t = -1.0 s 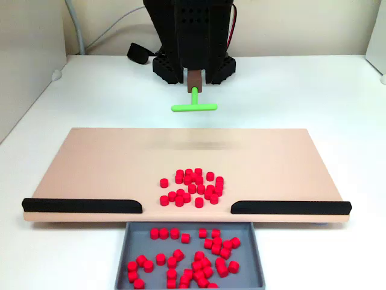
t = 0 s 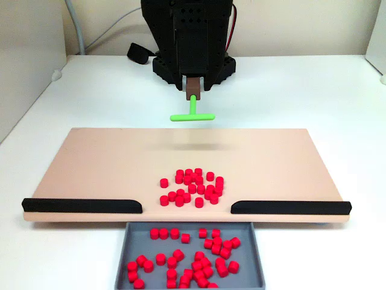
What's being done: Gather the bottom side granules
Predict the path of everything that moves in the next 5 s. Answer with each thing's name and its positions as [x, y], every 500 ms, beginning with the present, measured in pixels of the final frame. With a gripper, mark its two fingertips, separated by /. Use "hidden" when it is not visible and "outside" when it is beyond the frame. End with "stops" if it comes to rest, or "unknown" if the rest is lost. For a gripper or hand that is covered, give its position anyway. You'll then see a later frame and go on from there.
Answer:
green T-shaped pusher with brown handle: [192, 100] [190, 99] [188, 98] [190, 108] [192, 118] [194, 129] [194, 144] [194, 151] [195, 155] [193, 156] [195, 113]
red granule: [189, 173] [189, 173] [189, 173] [189, 173] [189, 173] [189, 173] [189, 173] [189, 173] [188, 179] stops
red granule: [198, 172] [198, 172] [198, 172] [198, 172] [198, 172] [198, 172] [198, 172] [198, 173] [200, 179] stops
black gripper: [182, 90]/[204, 90] [180, 89]/[203, 89] [178, 88]/[201, 88] [180, 98]/[202, 98] [182, 108]/[204, 108] [183, 118]/[205, 118] [184, 132]/[206, 132] [185, 139]/[206, 140] [185, 143]/[207, 144] [184, 144]/[206, 145] [186, 103]/[209, 104]

